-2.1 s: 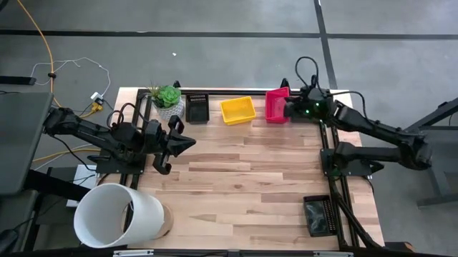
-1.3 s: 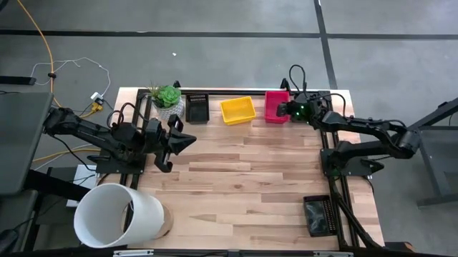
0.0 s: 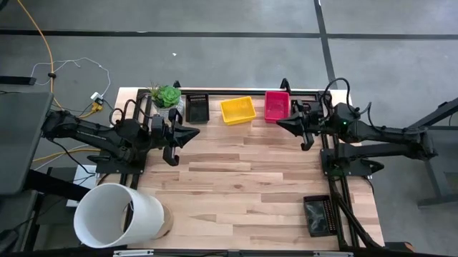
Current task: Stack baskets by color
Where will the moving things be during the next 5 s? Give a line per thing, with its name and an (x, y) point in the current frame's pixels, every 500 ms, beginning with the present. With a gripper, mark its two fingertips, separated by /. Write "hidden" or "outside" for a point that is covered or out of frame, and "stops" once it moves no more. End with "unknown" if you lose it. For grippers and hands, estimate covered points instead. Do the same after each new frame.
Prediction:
robot's left gripper: (199, 131)/(199, 131) (199, 132)/(199, 132) (210, 128)/(211, 129) (204, 117)/(208, 126) (214, 108)/(217, 118) (204, 112)/(203, 121) (204, 136)/(204, 137) (205, 136)/(205, 136) (203, 133)/(203, 133) (186, 121)/(186, 121) (173, 116)/(173, 116)
robot's right gripper: (276, 122)/(276, 122) (278, 120)/(278, 120) (278, 118)/(278, 118) (277, 119)/(277, 119) (278, 107)/(278, 107) (299, 117)/(299, 117) (299, 124)/(303, 117) (303, 126)/(307, 119) (310, 118)/(311, 118) (292, 104)/(292, 104) (235, 113)/(235, 113)

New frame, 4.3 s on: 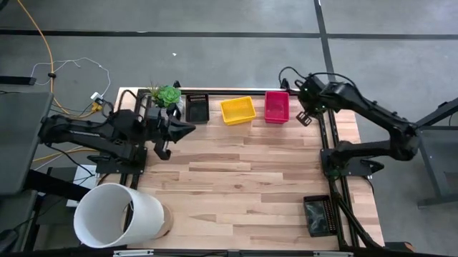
robot's left gripper: (195, 127)/(195, 127) (176, 117)/(176, 117) (173, 116)/(173, 116) (174, 113)/(174, 113) (175, 113)/(175, 113) (177, 113)/(177, 113) (177, 113)/(177, 113) (179, 115)/(179, 115) (189, 124)/(189, 124) (193, 127)/(193, 127) (206, 142)/(206, 142)
robot's right gripper: (309, 109)/(309, 109) (255, 108)/(255, 108) (212, 115)/(212, 115) (207, 109)/(207, 109) (203, 108)/(202, 108) (206, 104)/(203, 100) (212, 97)/(207, 91) (246, 112)/(247, 104) (263, 138)/(262, 131) (259, 157)/(258, 150) (255, 143)/(254, 135)

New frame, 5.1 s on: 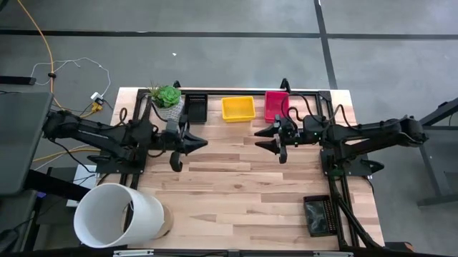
black basket: (320, 216) (320, 216) (320, 216) (320, 216) (320, 216) (320, 216) (285, 187) (245, 148) (203, 112) (197, 108) (201, 113)
robot's left gripper: (207, 143)/(207, 143) (207, 143)/(207, 143) (208, 142)/(208, 142) (208, 141)/(208, 141) (208, 141)/(208, 141) (208, 141)/(208, 141) (199, 134)/(199, 134) (174, 120)/(174, 120) stops
robot's right gripper: (255, 143)/(254, 135) (255, 143)/(254, 135) (279, 174)/(278, 166) (309, 191)/(309, 183) (316, 199)/(314, 191) (315, 204)/(313, 195) (303, 199)/(303, 198) (252, 132)/(252, 132) (209, 86)/(209, 86) (204, 92)/(204, 92) (208, 96)/(208, 96)

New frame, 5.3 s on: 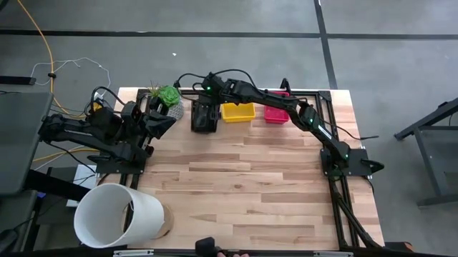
robot's left gripper: (175, 120)/(175, 120) (175, 120)/(175, 120) (175, 120)/(175, 120) (177, 121)/(177, 121) (183, 125)/(183, 125) (186, 129)/(186, 129) (188, 131)/(188, 131) (191, 128)/(191, 128) (194, 129)/(194, 130) (193, 127)/(193, 127) (191, 117)/(191, 117)
robot's right gripper: (206, 101)/(206, 101) (205, 103)/(205, 102) (204, 106)/(204, 100) (223, 110)/(223, 101) (250, 124)/(249, 119) (269, 150)/(269, 148) (267, 133)/(267, 132) (276, 121)/(276, 121) (275, 123)/(275, 123) stops

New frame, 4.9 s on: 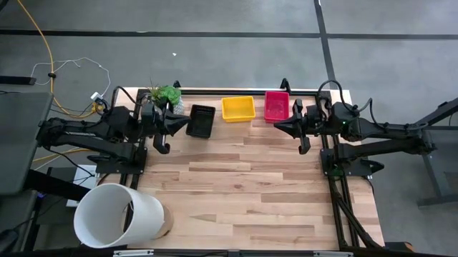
robot's left gripper: (191, 118)/(191, 118) (199, 123)/(199, 123) (201, 147)/(201, 147) (207, 140)/(207, 140) (213, 139)/(213, 139) (198, 123)/(198, 123) (170, 120)/(170, 120) (168, 133)/(168, 133) (167, 141)/(167, 141) (175, 148)/(175, 148) (180, 152)/(180, 152)

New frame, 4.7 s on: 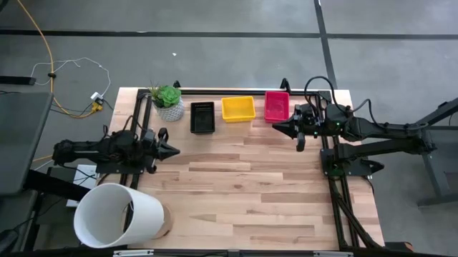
robot's right gripper: (272, 126)/(272, 126) (272, 128)/(272, 128) (278, 140)/(278, 140) (289, 141)/(289, 141) (287, 142)/(287, 142) stops

